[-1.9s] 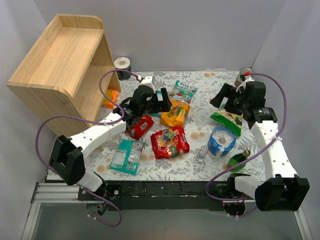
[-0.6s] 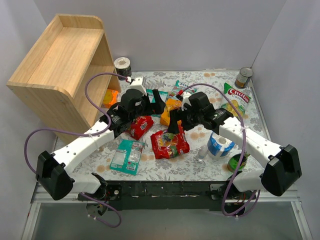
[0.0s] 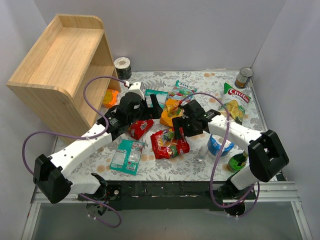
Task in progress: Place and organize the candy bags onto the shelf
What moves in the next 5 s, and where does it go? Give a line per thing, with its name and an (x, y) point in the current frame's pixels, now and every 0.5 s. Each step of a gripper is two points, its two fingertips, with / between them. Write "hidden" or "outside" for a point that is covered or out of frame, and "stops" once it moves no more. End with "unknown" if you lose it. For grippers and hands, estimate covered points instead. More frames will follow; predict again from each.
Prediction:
large red candy bag: (170, 143) (170, 143) (169, 140) (163, 98) (148, 80) (124, 77) (104, 86) (94, 97) (90, 104) (87, 107) (84, 107)
robot's left gripper: (145, 111)/(162, 110) (149, 99)/(167, 99) (141, 76)/(160, 75) (127, 58)/(149, 54) (93, 45)/(117, 33) (78, 45)/(102, 29) (86, 46)/(110, 31) (89, 48)/(113, 34) (87, 57)/(110, 43) (92, 59)/(114, 46) (92, 58)/(114, 45)
robot's right gripper: (176, 138)/(190, 135) (179, 142)/(187, 141) (180, 138)/(180, 138) (171, 98)/(171, 98) (156, 76)/(156, 76) (128, 65)/(128, 65) (103, 81)/(103, 81) (92, 96)/(92, 96) (91, 105)/(91, 105) (87, 112)/(87, 112) (81, 116)/(89, 111)

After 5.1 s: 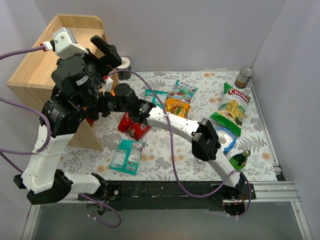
crumpled red candy bag: (135, 124) (135, 124) (135, 124) (135, 124) (135, 124) (136, 124) (136, 125) (139, 127) (147, 128) stops
robot's left gripper: (92, 58)/(114, 45) (93, 59)/(115, 47) (105, 63)/(127, 55) (130, 77)/(151, 72) (127, 104)/(145, 99) (128, 105)/(146, 101) (128, 105)/(147, 101) (128, 111)/(146, 108) (128, 122)/(145, 120) (131, 131)/(144, 130) (130, 137)/(139, 136)
robot's right gripper: (82, 115)/(90, 110) (91, 114)/(103, 108) (119, 106)/(133, 103) (149, 107)/(163, 109) (145, 124)/(156, 130) (143, 125)/(150, 130) (146, 128)/(146, 128) (150, 129)/(156, 133) (162, 130)/(165, 132) (160, 130)/(170, 131) (157, 131)/(166, 133)

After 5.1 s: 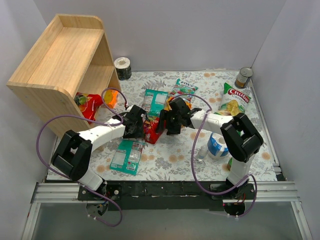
crumpled red candy bag: (148, 128) (146, 128) (145, 128) (145, 125) (140, 106) (124, 87) (111, 83) (104, 82) hidden hidden hidden
robot's left gripper: (131, 136)/(139, 136) (132, 129)/(141, 128) (135, 119)/(144, 118) (141, 100)/(153, 99) (142, 79)/(155, 79) (130, 68)/(144, 67) (128, 64)/(143, 62) (128, 66)/(143, 64) (129, 71)/(144, 67) stops
robot's right gripper: (156, 131)/(166, 134) (157, 133)/(167, 139) (151, 127)/(159, 134) (156, 130)/(156, 130) (149, 105)/(149, 105) (130, 79)/(130, 79) (116, 73)/(116, 73) (113, 79)/(113, 79) (108, 84)/(108, 84) (105, 82)/(107, 82) (107, 83)/(112, 84)

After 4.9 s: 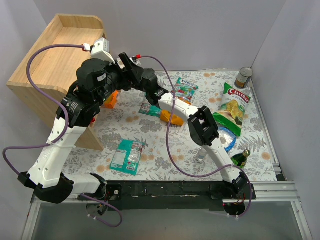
large red candy bag: (86, 106) (86, 106) (86, 106) (86, 106) hidden hidden (86, 106) (86, 106) (85, 106) (81, 107) (74, 109)
crumpled red candy bag: hidden hidden hidden hidden (97, 80) (97, 80) (96, 80) (94, 80) (93, 80) (89, 82) (81, 86)
wooden shelf: (67, 80) (67, 80) (67, 80) (67, 80) (67, 80) (67, 80) (67, 80) (67, 80) (67, 80) (64, 81) (57, 84)
robot's left gripper: (128, 73)/(143, 69) (127, 73)/(143, 69) (127, 73)/(143, 69) (128, 75)/(143, 70) (128, 65)/(145, 61) (117, 62)/(133, 61) (107, 69)/(121, 72) (93, 71)/(107, 72) (94, 71)/(105, 70) (90, 80)/(99, 77) (82, 85)/(92, 81)
robot's right gripper: (107, 83)/(111, 83) (108, 85)/(114, 85) (107, 83)/(109, 83) (106, 86)/(106, 86) (114, 82)/(119, 83) (138, 86)/(145, 88) (153, 90)/(161, 92) (160, 97)/(168, 100) (165, 103)/(172, 105) stops

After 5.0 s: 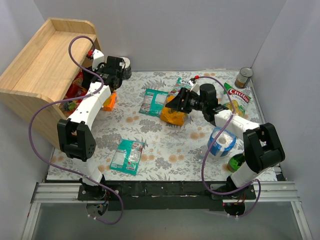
robot's left gripper: (82, 85)/(92, 81) (94, 82)/(109, 78) (93, 92)/(106, 89) (86, 92)/(96, 88) (87, 90)/(103, 85) (118, 81)/(138, 79) (153, 109)/(169, 103) (162, 121)/(176, 114) (165, 125)/(176, 116) (172, 116)/(173, 115) (168, 108)/(169, 108)
robot's right gripper: (166, 105)/(172, 107) (166, 106)/(172, 109) (167, 106)/(173, 109) (169, 106)/(174, 109) (169, 106)/(175, 110) (176, 100)/(187, 104) (193, 99)/(205, 104) (200, 96)/(211, 102) stops

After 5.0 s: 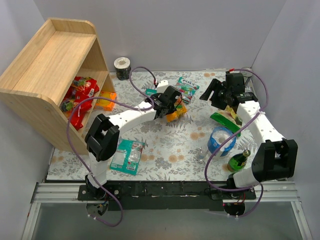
orange candy bag: (173, 106) (156, 82) (121, 59) (98, 56) (101, 62) (96, 63) (95, 62) (90, 62) (86, 64) (80, 68) (79, 69)
robot's left gripper: (168, 108)/(169, 108) (150, 83)/(152, 83) (120, 63)/(122, 63) (100, 59)/(101, 59) (102, 64)/(103, 65) (95, 62)/(95, 63) (92, 59)/(93, 60) (84, 61)/(85, 61) (83, 62)/(84, 63) (77, 66)/(78, 67) (73, 68)/(74, 68)
robot's right gripper: (201, 98)/(211, 104) (199, 93)/(209, 98) (198, 90)/(208, 96) (198, 89)/(207, 95) (197, 89)/(207, 95) (198, 88)/(208, 94) (201, 91)/(209, 97) (201, 90)/(209, 97) (199, 88)/(208, 95) stops

